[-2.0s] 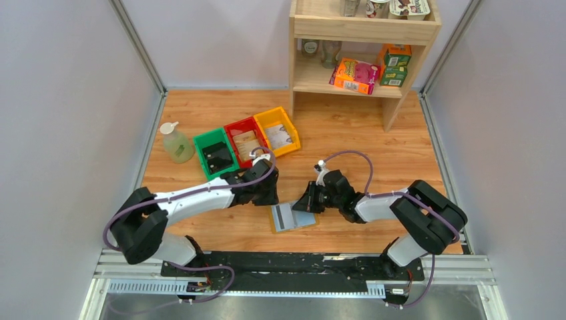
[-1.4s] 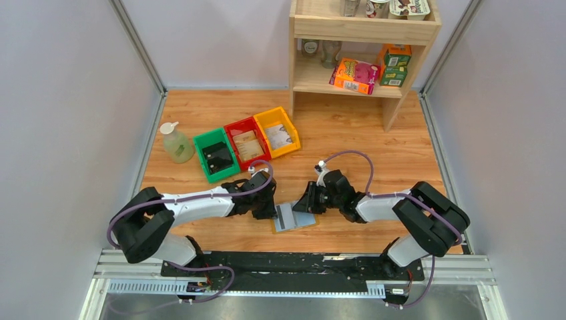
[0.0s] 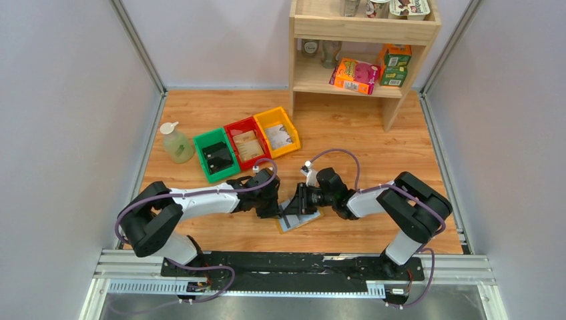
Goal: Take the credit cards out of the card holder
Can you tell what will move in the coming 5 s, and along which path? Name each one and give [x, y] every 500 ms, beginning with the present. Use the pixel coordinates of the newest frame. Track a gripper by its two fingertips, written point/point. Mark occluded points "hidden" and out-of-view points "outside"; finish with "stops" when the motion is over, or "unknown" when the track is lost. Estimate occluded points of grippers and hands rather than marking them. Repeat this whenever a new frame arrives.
silver credit card: [288, 216] [294, 212] [299, 211] [306, 208] [313, 200] [314, 193] [312, 191] [313, 190] [311, 189] [309, 188] [305, 189]
robot's left gripper: [281, 217]/[281, 217] [284, 216]/[284, 216] [284, 215]/[284, 215] [284, 215]/[284, 215] [278, 212]/[284, 211] [263, 184]/[285, 185] [261, 185]/[284, 197] [257, 171]/[278, 191] [272, 175]/[287, 199] [277, 180]/[295, 199] [266, 182]/[288, 182]
robot's right gripper: [283, 212]/[284, 212] [290, 209]/[291, 209] [297, 206]/[298, 206] [307, 202]/[307, 202] [318, 191]/[318, 191] [316, 189]/[316, 189] [314, 187]/[314, 187] [317, 186]/[317, 186] [315, 185]/[315, 185] [313, 182]/[313, 182] [308, 186]/[308, 186]

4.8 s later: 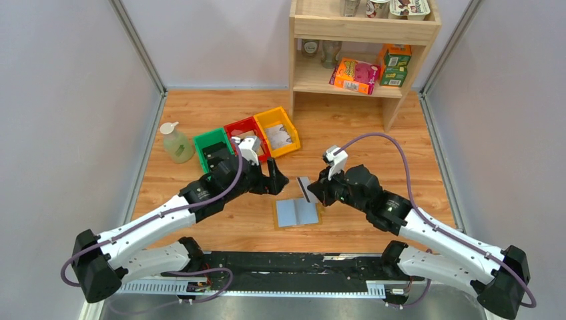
silver credit card: [307, 189] [302, 190] [296, 189] [290, 188] [277, 184] [269, 152] [276, 134] stops
robot's left gripper: [267, 178]/[289, 181] [271, 182]/[291, 178] [279, 187]/[295, 177] [288, 189]/[290, 187] [274, 180]/[274, 180] [265, 148]/[265, 148] [275, 116]/[275, 116] [277, 128]/[280, 126] [266, 126]/[282, 117] [270, 144]/[291, 143] [265, 200]/[278, 200]
robot's right gripper: [309, 186]/[309, 186] [303, 186]/[303, 186] [295, 194]/[295, 194] [292, 195]/[292, 195] [290, 192]/[314, 174] [321, 178]/[344, 178] [322, 181]/[345, 181] [322, 181]/[345, 181] [324, 184]/[347, 184] [312, 193]/[334, 190] [301, 206]/[316, 204]

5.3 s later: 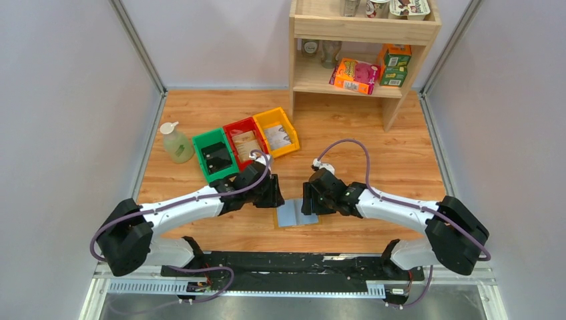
silver credit card: hidden hidden hidden hidden hidden hidden [309, 213] [309, 213] [309, 213] [302, 214] [294, 214]
robot's left gripper: [275, 202]/[284, 202] [276, 213]/[281, 213] [277, 213]/[281, 213] [278, 214]/[281, 213] [279, 214]/[282, 213] [280, 214]/[283, 214] [274, 214]/[277, 213] [278, 205]/[284, 205] [278, 214]/[283, 214] stops
robot's right gripper: [303, 210]/[317, 209] [304, 211]/[317, 210] [296, 201]/[309, 200] [302, 203]/[317, 202] [300, 206]/[314, 205] [287, 203]/[299, 201] [292, 202]/[308, 200] [301, 204]/[316, 202] [302, 206]/[316, 205] [295, 206]/[307, 205] [295, 205]/[304, 204]

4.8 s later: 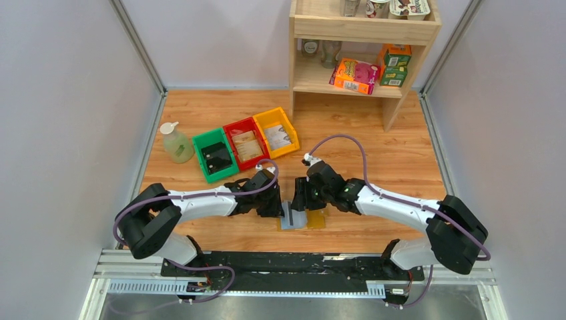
silver credit card: [294, 214] [293, 215] [293, 215] [293, 215] [294, 215] [298, 214] [304, 211] [307, 212] [314, 208] [319, 198] [309, 196]
robot's left gripper: [280, 215]/[285, 215] [278, 215]/[283, 214] [281, 205]/[285, 205] [283, 215]/[285, 214] [284, 215]/[285, 215] [285, 215]/[286, 215] [284, 214]/[288, 213] [297, 205]/[302, 204] [292, 214]/[296, 213] [280, 210]/[291, 208] [272, 201]/[289, 193]
robot's right gripper: [292, 206]/[303, 205] [309, 204]/[322, 202] [294, 205]/[303, 204] [295, 210]/[301, 210] [298, 211]/[299, 211] [304, 208]/[304, 208] [310, 206]/[310, 206] [311, 207]/[311, 207] [318, 205]/[318, 205] [331, 188]/[331, 188] [315, 196]/[315, 196]

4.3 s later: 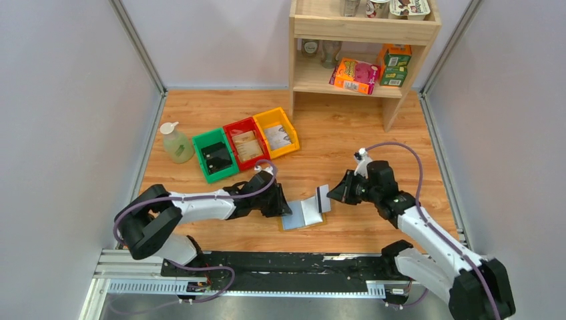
silver credit card: [323, 199] [312, 196] [302, 194] [297, 190] [296, 187] [292, 184] [288, 181] [279, 169] [271, 151] [280, 141] [275, 142]
robot's left gripper: [287, 213]/[292, 212] [273, 202]/[292, 196] [272, 197]/[286, 187] [272, 195]/[284, 182] [275, 194]/[286, 182] [281, 192]/[290, 181] [288, 183]/[288, 183] [272, 161]/[272, 161] [268, 130]/[268, 130] [274, 127]/[276, 126] [264, 125]/[282, 114]
robot's right gripper: [328, 194]/[328, 194] [320, 194]/[320, 194] [301, 199]/[301, 199] [298, 196]/[298, 196] [298, 193]/[298, 193] [294, 196]/[294, 196] [291, 197]/[291, 197] [309, 179]/[335, 170] [335, 177]/[360, 177] [343, 178]/[369, 178] [354, 177]/[381, 179]

